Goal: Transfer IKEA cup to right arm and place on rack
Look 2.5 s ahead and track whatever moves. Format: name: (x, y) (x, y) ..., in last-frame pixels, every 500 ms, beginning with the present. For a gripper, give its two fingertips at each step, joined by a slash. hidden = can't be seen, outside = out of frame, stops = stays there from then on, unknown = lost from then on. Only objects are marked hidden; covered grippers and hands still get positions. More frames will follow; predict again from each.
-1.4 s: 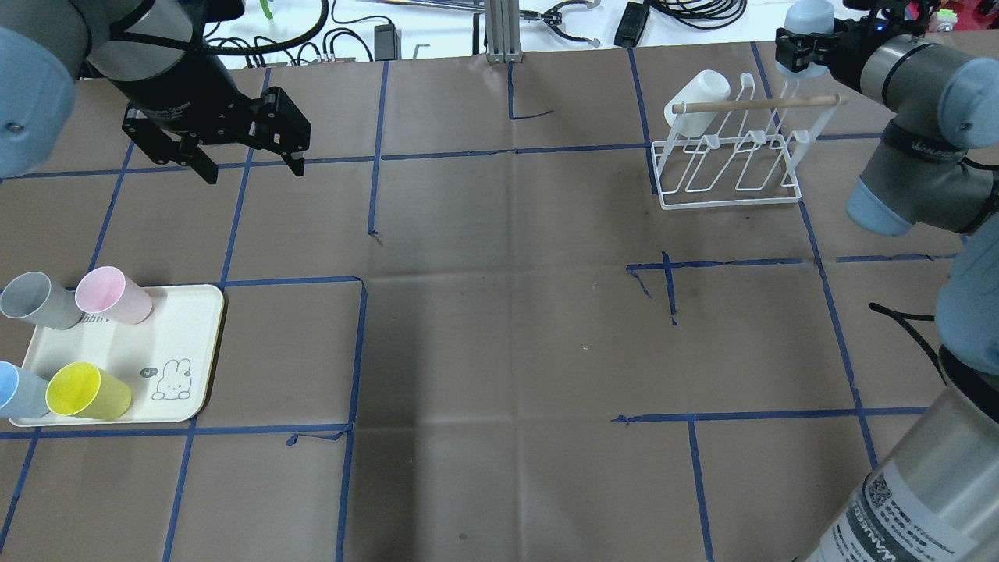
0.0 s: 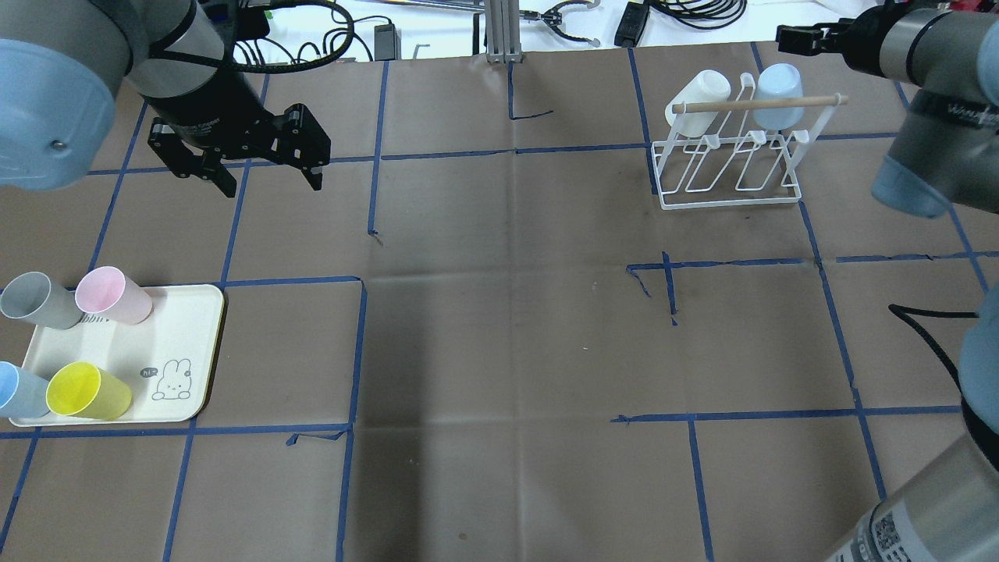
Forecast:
robot's right gripper: (780, 32)/(837, 25) (788, 68)/(849, 70) (769, 136)/(846, 139) (701, 166)/(785, 161) (691, 164)/(774, 158) (687, 157)/(770, 152)

